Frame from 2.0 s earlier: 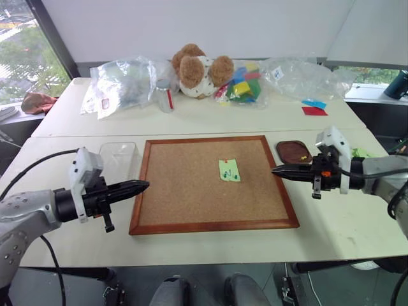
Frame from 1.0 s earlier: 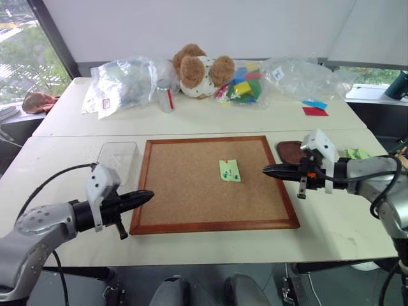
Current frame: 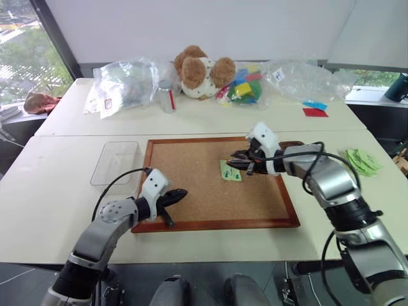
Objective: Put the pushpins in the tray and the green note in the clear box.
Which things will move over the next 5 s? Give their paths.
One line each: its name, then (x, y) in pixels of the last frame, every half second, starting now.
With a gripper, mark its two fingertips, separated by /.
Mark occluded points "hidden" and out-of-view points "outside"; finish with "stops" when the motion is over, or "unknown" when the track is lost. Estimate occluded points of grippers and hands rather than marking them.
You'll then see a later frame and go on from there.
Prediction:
red pushpin: (226, 161) (226, 161) (226, 160) (252, 129) (287, 146) stops
right gripper: (226, 163)/(231, 155) (220, 164)/(228, 152) (225, 160)/(227, 158) (251, 129)/(252, 127) (286, 148)/(286, 140) (281, 149)/(285, 142) (270, 158)/(283, 148) (252, 171)/(262, 160) (235, 184)/(244, 170) (232, 176)/(237, 170) (229, 178)/(235, 170)

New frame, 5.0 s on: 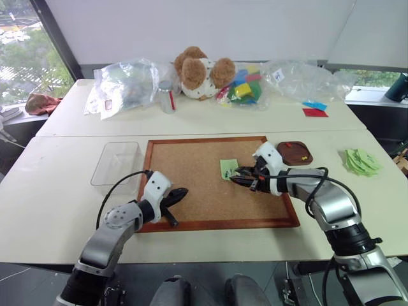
green pushpin: (236, 177) (236, 177) (236, 174) (270, 139) (292, 152) stops
green pushpin: (226, 175) (226, 175) (226, 175) (226, 175) (226, 175) (226, 175) (229, 175) (229, 175) (230, 175) (230, 175) (233, 157)
green paper note: (230, 170) (230, 170) (230, 170) (231, 170) (231, 170) (231, 170) (233, 170) (233, 170) (234, 170) (234, 170) (237, 152)
right gripper: (229, 178)/(235, 170) (231, 180)/(238, 170) (234, 174)/(236, 171) (268, 140)/(269, 136) (291, 154)/(294, 145) (284, 147)/(306, 138) (229, 169)/(244, 151) (226, 175)/(232, 165) (227, 175)/(231, 170) (228, 175)/(230, 172) (231, 157)/(233, 156)

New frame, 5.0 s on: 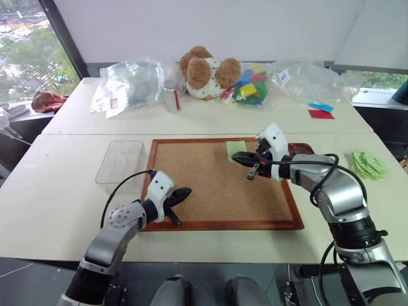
green pushpin: (233, 157) (237, 158) (233, 159) (223, 161) (217, 161) (215, 161) (220, 153) (231, 139) (298, 146) (294, 153) hidden
green paper note: (237, 152) (239, 151) (234, 152) (225, 152) (218, 152) (216, 153) (213, 153) (214, 153) (208, 150) (204, 151) (204, 152)
left gripper: (192, 189)/(191, 191) (187, 188)/(187, 190) (193, 150)/(206, 156) (220, 133)/(217, 138) (227, 139)/(223, 143) (226, 148)/(224, 150) (219, 148)/(217, 150) (218, 147)/(217, 149) (210, 143)/(210, 145) (207, 145)/(206, 147) (207, 145)/(206, 147)
right gripper: (231, 157)/(233, 156) (235, 159)/(236, 156) (230, 160)/(232, 157) (221, 161)/(222, 159) (215, 161)/(216, 159) (213, 162)/(214, 159) (218, 154)/(220, 151) (229, 140)/(230, 137) (296, 147)/(297, 138) (291, 153)/(297, 149) (288, 148)/(309, 135)

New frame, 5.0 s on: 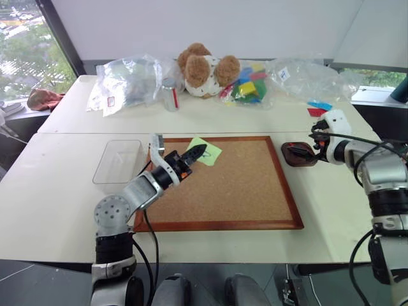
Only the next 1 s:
green paper note: (204, 152) (155, 108) (91, 137)
left gripper: (207, 145)/(206, 147) (154, 101)/(156, 103) (91, 133)/(92, 135)
right gripper: (288, 148)/(309, 135) (240, 159)/(247, 132) (231, 166)/(235, 137)

